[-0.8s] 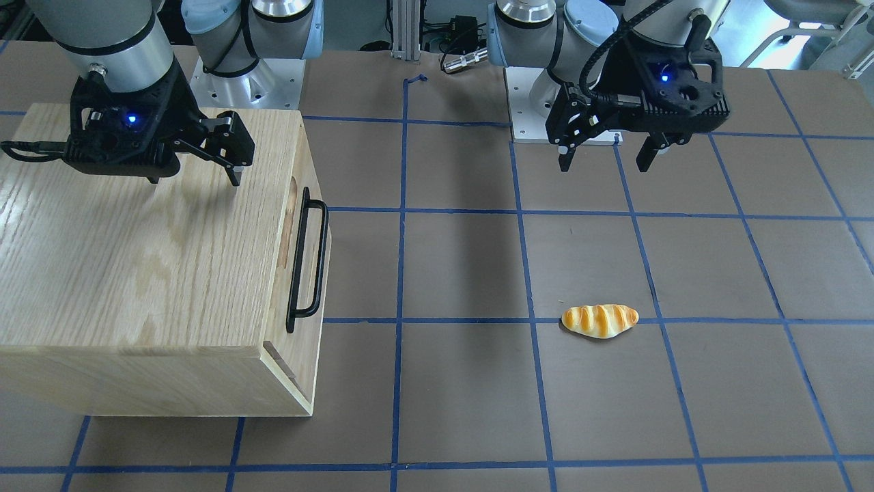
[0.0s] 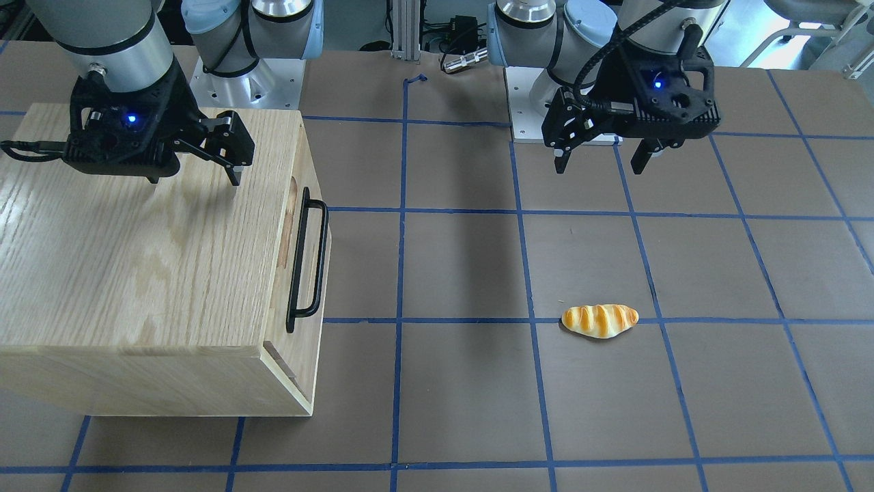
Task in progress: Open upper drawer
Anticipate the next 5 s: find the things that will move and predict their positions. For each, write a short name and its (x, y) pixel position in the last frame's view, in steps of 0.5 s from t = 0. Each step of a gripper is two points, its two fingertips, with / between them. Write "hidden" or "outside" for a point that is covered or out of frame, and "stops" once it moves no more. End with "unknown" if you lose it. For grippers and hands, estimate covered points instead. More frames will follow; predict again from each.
robot's left gripper: (631, 170)/(561, 170) (628, 171)/(558, 171) (627, 175)/(558, 175) (591, 204)/(525, 201) (468, 251)/(405, 241) (388, 262)/(326, 253) (373, 267)/(312, 259) (371, 272)/(311, 266) (363, 274)/(303, 267) (368, 277)/(308, 268) (384, 283)/(324, 274)

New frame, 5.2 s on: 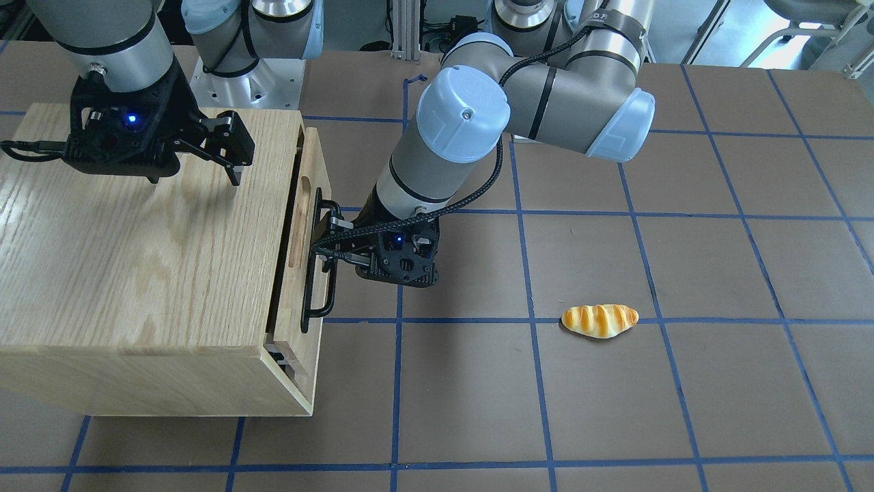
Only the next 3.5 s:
wooden upper drawer with black handle: (231, 253) (252, 253) (272, 253) (292, 253) (313, 253) (332, 253) stops
robot's left gripper: (387, 280)/(326, 271) (401, 277)/(341, 268) (431, 284)/(372, 275) (450, 283)/(391, 276) (488, 288)/(429, 283) (519, 282)/(460, 279) (532, 278)/(473, 274) (608, 233)/(544, 233)

